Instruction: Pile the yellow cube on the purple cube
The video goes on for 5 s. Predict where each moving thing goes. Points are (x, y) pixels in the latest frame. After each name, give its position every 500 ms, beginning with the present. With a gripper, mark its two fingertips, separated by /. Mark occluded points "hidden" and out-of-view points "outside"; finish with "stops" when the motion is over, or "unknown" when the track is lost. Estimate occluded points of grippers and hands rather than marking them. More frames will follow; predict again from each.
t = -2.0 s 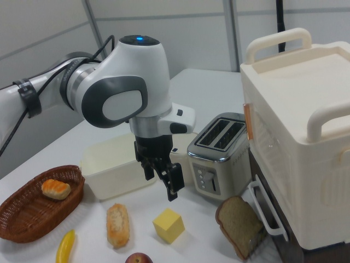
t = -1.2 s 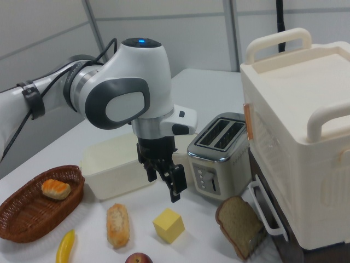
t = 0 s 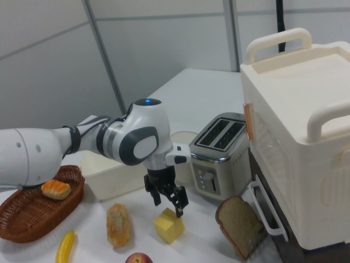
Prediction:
yellow cube: (169, 226) (174, 229) (178, 232) hidden hidden hidden hidden hidden hidden hidden hidden
gripper: (180, 216)/(160, 206) (184, 229)/(166, 221) (177, 226)/(163, 218) outside outside outside outside outside outside outside outside/(183, 250)

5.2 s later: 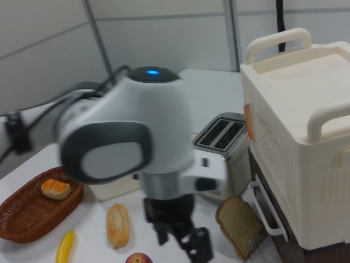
gripper: outside/(166, 244) outside outside outside outside outside outside outside outside outside outside

